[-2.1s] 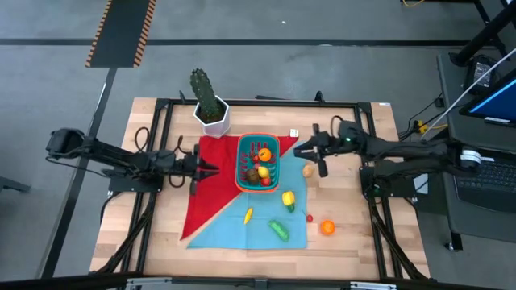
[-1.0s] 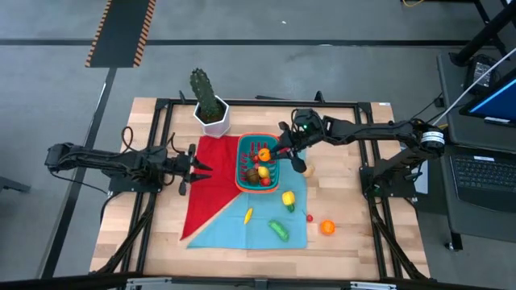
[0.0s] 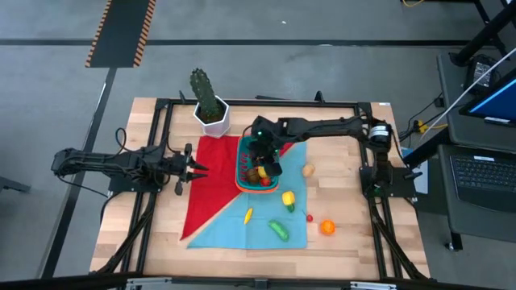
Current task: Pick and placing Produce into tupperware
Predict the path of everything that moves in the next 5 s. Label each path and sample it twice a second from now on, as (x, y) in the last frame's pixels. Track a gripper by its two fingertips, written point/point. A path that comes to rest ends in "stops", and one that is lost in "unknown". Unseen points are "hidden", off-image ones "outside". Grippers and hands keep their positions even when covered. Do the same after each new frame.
robot's left gripper: (209, 171)/(208, 175) (208, 171)/(208, 174) (208, 172)/(208, 174) (208, 173)/(208, 173) (208, 172)/(208, 174) (208, 171)/(208, 175) (209, 169)/(208, 173) (209, 159)/(209, 165) stops
robot's right gripper: (254, 167)/(253, 163) (254, 168)/(253, 164) (255, 168)/(253, 164) (256, 162)/(254, 156) (264, 157)/(263, 151) (281, 155)/(280, 149) (304, 167)/(303, 161) (307, 170)/(306, 163) (310, 174)/(308, 162) (309, 169)/(309, 156) (310, 178)/(309, 165)

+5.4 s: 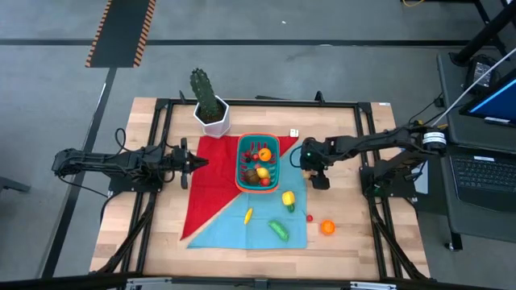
tan potato: (308, 171) (308, 171) (307, 170) (308, 165) (309, 160) (309, 158) (307, 159) (299, 154) (288, 150) (271, 149) (266, 151)
robot's right gripper: (309, 180)/(307, 167) (307, 179)/(306, 168) (307, 177)/(307, 169) (307, 175)/(307, 167) (307, 165)/(307, 156) (305, 166)/(304, 156) (304, 162)/(304, 152) (301, 160)/(301, 150) (284, 155)/(284, 145) (265, 156)/(264, 146) (266, 159)/(264, 149)

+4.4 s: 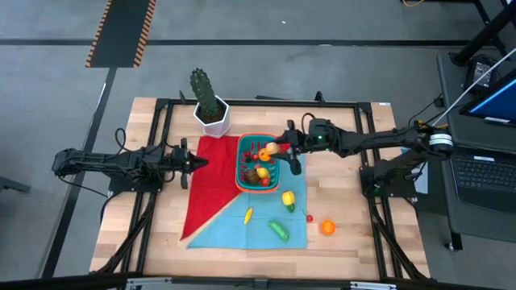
tan potato: (272, 148) (266, 151) (265, 151) (263, 153) (262, 158) (261, 163) stops
robot's right gripper: (269, 155)/(268, 145) (265, 158)/(263, 148) (267, 159)/(265, 149) (265, 161)/(263, 152) (263, 169)/(261, 161) (264, 170)/(261, 158) (266, 162)/(264, 151) (280, 166)/(278, 155) (296, 175)/(295, 165) (302, 176)/(301, 165) (308, 184)/(307, 172)

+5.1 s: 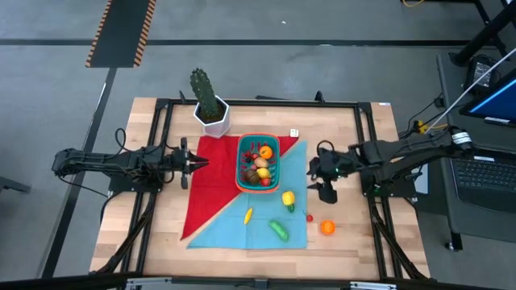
small red strawberry: (310, 218) (310, 218) hidden hidden hidden hidden hidden hidden hidden (306, 192) (302, 181)
robot's right gripper: (308, 189)/(308, 177) (309, 207)/(309, 195) (307, 222)/(309, 209) (309, 227)/(311, 214) (308, 227)/(310, 215) (309, 226)/(312, 214) (308, 224)/(310, 215) (309, 222)/(310, 217) (310, 218)/(312, 213) (306, 198)/(307, 193) (299, 184)/(299, 180)

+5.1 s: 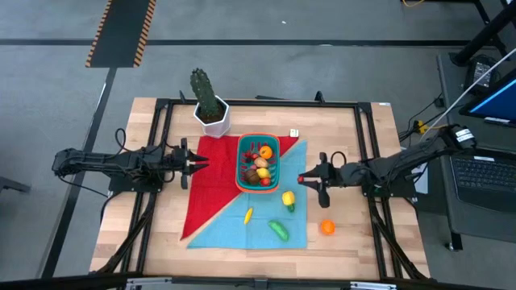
small red strawberry: (301, 179) (301, 172) (296, 164) (278, 163) (270, 164) (267, 165) (263, 166) (263, 168) (262, 169) (263, 171) (268, 174)
robot's right gripper: (298, 182)/(299, 178) (299, 175)/(299, 170) (296, 165)/(297, 161) (276, 165)/(276, 161) (260, 169)/(260, 164) (261, 171)/(261, 166) (263, 169)/(262, 164) (257, 172)/(256, 168) (256, 175)/(255, 171) (256, 176)/(255, 170) (266, 167)/(264, 160)

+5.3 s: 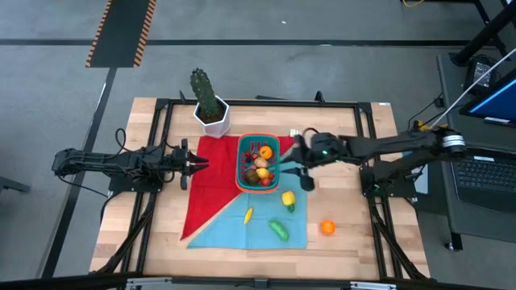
robot's right gripper: (281, 172)/(280, 165) (310, 189)/(308, 181) (326, 203)/(324, 196) (333, 214)/(332, 207) (335, 228)/(335, 221) (333, 233)/(334, 225) (332, 235)/(333, 225) (330, 240)/(332, 223) (328, 237)/(332, 221) (326, 236)/(330, 221) (324, 237)/(328, 222)

